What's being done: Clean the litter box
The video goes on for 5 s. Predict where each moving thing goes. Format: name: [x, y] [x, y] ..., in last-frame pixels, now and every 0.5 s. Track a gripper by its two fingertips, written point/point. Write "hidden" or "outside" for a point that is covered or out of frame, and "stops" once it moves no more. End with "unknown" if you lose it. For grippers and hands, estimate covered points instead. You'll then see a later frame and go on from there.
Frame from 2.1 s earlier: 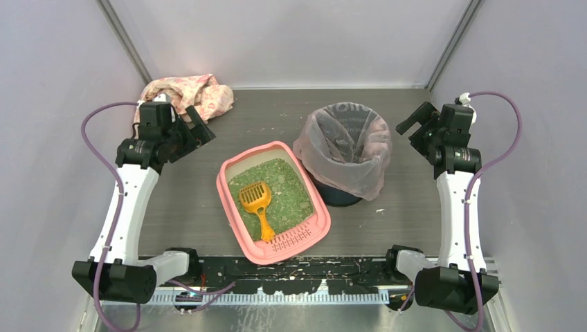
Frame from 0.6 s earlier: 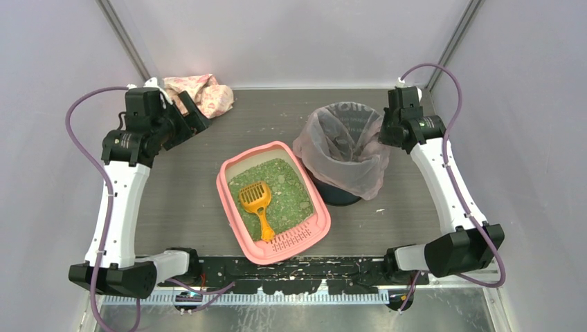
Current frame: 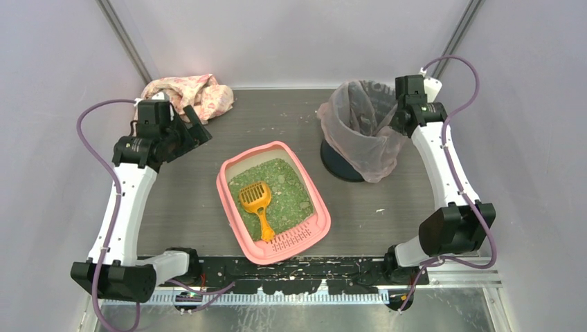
pink litter box with green litter: [273, 203] [273, 203] [273, 203] [273, 203] [273, 203] [273, 203] [273, 203] [273, 203] [274, 202] [272, 198] [266, 190]
orange slotted litter scoop: [258, 207] [258, 207] [258, 207] [258, 207] [258, 207] [258, 207] [258, 207] [258, 207] [258, 206] [257, 202] [251, 196]
robot's left gripper: [186, 149]/[210, 135] [190, 171]/[213, 156] [207, 195]/[225, 177] [209, 163]/[216, 151] [200, 165]/[203, 158] [204, 174]/[207, 168] [210, 183]/[211, 176] [216, 183]/[217, 177] [219, 177]/[219, 176] [222, 169]/[222, 168] [219, 147]/[219, 147]
robot's right gripper: [404, 128]/[405, 129] [400, 111]/[426, 128] [390, 95]/[420, 105] [347, 119]/[372, 121] [326, 124]/[350, 123] [322, 116]/[346, 115] [317, 102]/[339, 104] [316, 102]/[338, 103] [316, 102]/[338, 103] [317, 98]/[341, 99] [317, 97]/[340, 98]

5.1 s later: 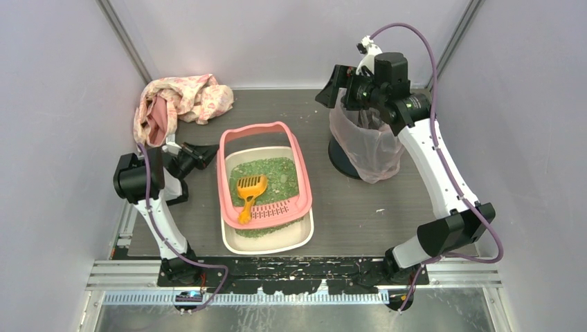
pink litter box with green litter: [265, 188] [266, 191] [267, 195] [267, 197] [267, 197] [267, 197] [267, 198] [267, 198] [260, 194] [253, 189] [251, 187]
orange slotted litter scoop: [250, 194] [251, 196] [252, 198] [252, 199] [252, 199] [252, 199] [253, 199] [253, 199] [249, 194] [244, 188] [243, 183]
robot's left gripper: [219, 146]/[219, 146] [223, 158]/[223, 158] [224, 161]/[224, 160] [223, 168]/[222, 159] [222, 172]/[221, 164] [222, 172]/[221, 164] [223, 173]/[223, 168] [224, 174]/[225, 171] [223, 171]/[223, 169] [223, 159]/[224, 157] [223, 152]/[224, 151]
robot's right gripper: [317, 98]/[340, 99] [317, 99]/[340, 100] [308, 123]/[333, 122] [309, 133]/[333, 132] [305, 166]/[328, 165] [307, 185]/[325, 188] [308, 190]/[322, 193] [309, 193]/[315, 194] [306, 191]/[306, 191] [299, 184]/[299, 185] [296, 184]/[297, 184]

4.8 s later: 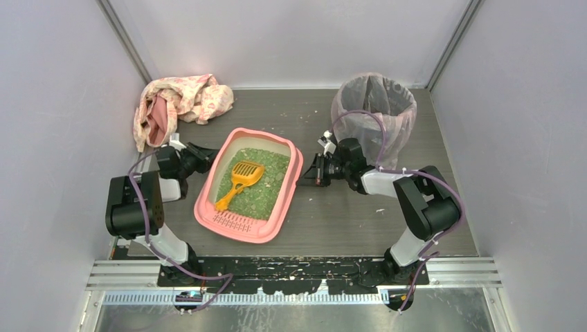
pink litter box with green litter: [249, 185] [255, 189] [247, 187] [238, 186] [233, 183] [235, 180] [240, 172] [246, 163] [267, 175] stops
orange slotted litter scoop: [240, 182] [248, 185] [241, 182] [235, 179] [231, 177] [231, 174] [235, 168] [239, 162] [259, 173] stops
robot's left gripper: [223, 153]/[224, 151] [230, 154]/[230, 153] [233, 156]/[234, 155] [224, 146]/[225, 145] [222, 142]/[223, 141] [225, 138]/[225, 137] [230, 125]/[230, 125] [229, 122]/[229, 121] [239, 138]/[241, 135] [222, 148]/[229, 140] [204, 139]/[214, 129]
robot's right gripper: [296, 184]/[296, 184] [301, 189]/[309, 190] [304, 193]/[312, 193] [283, 196]/[291, 195] [277, 195]/[284, 195] [283, 183]/[289, 184] [289, 164]/[295, 166] [294, 143]/[301, 145] [296, 131]/[303, 132] [297, 126]/[311, 126] [295, 105]/[314, 103]

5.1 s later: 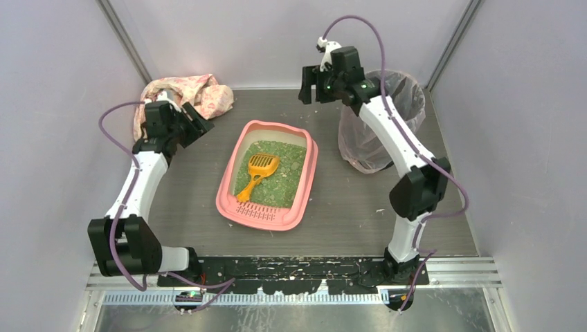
black bin with plastic liner: [380, 120] [380, 122] [381, 124] [386, 145] [377, 150] stops
orange slotted litter scoop: [259, 173] [259, 173] [259, 173] [259, 173] [259, 173] [259, 173] [259, 173] [259, 173] [259, 173] [258, 171] [259, 157]
robot's left gripper: [200, 133]/[212, 124] [168, 136]/[194, 124] [170, 145]/[197, 135] [182, 150]/[208, 140] [211, 154]/[241, 155] [235, 160]/[259, 170] [236, 177]/[258, 189] [242, 184]/[260, 195] [245, 187]/[255, 194] [247, 187]/[248, 187] [247, 175]/[248, 176]
robot's right gripper: [300, 97]/[321, 93] [347, 107]/[374, 101] [362, 120]/[371, 118] [357, 133]/[358, 133] [335, 136]/[359, 133] [338, 118]/[363, 115] [340, 127]/[365, 125] [342, 131]/[368, 129] [342, 134]/[367, 132] stops

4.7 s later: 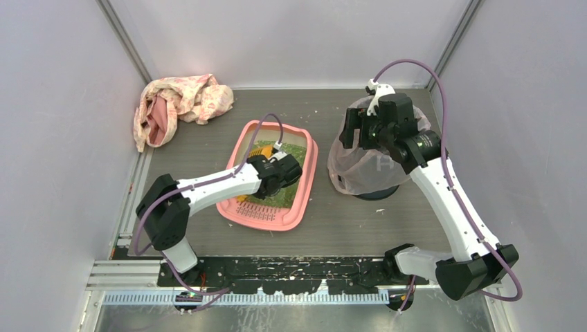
orange slotted litter scoop: [257, 170] [260, 151] [267, 126] [288, 128] [303, 126] [305, 117] [307, 97] [307, 69] [302, 63] [291, 72] [287, 75]
robot's left gripper: [246, 186]/[247, 186] [252, 167]/[252, 167] [258, 148]/[259, 149] [280, 153]/[281, 153] [282, 160]/[283, 160] [275, 150]/[275, 150] [247, 127]/[260, 117] [247, 88]/[248, 76] [248, 83]/[247, 71] [260, 84]/[262, 72] [258, 77]/[260, 68]
robot's right gripper: [341, 137]/[367, 136] [341, 136]/[367, 134] [322, 121]/[343, 117] [315, 118]/[329, 111] [315, 113]/[321, 108] [316, 116]/[316, 116] [323, 88]/[323, 88] [326, 64]/[327, 64] [328, 58]/[328, 58] [302, 72]/[302, 72] [303, 72]/[303, 72]

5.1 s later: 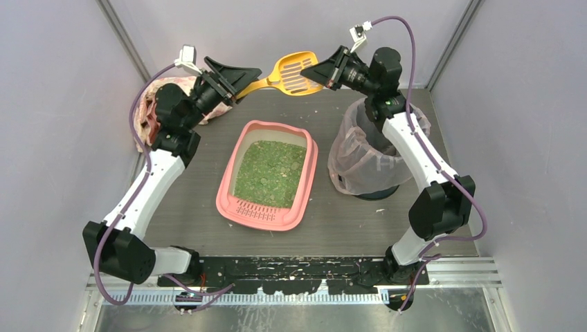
orange slotted litter scoop: [287, 75] [295, 69] [295, 71] [293, 72] [293, 72] [293, 74] [283, 81] [252, 101] [249, 138] [255, 156] [265, 155]
robot's left gripper: [258, 78]/[260, 69] [257, 82]/[259, 73] [260, 81]/[263, 70] [263, 77]/[263, 71] [264, 76]/[264, 73] [267, 81]/[267, 78] [265, 86]/[265, 84] [226, 106]/[228, 103] [222, 140]/[225, 138] [239, 146]/[243, 145] [254, 139]/[258, 139]
robot's right gripper: [303, 72]/[303, 72] [313, 67]/[314, 67] [313, 69]/[313, 69] [312, 71]/[312, 71] [312, 71]/[312, 71] [311, 72]/[311, 72] [306, 69]/[314, 75] [331, 70]/[343, 77] [329, 83]/[343, 91] [325, 90]/[338, 98] [322, 93]/[335, 100]

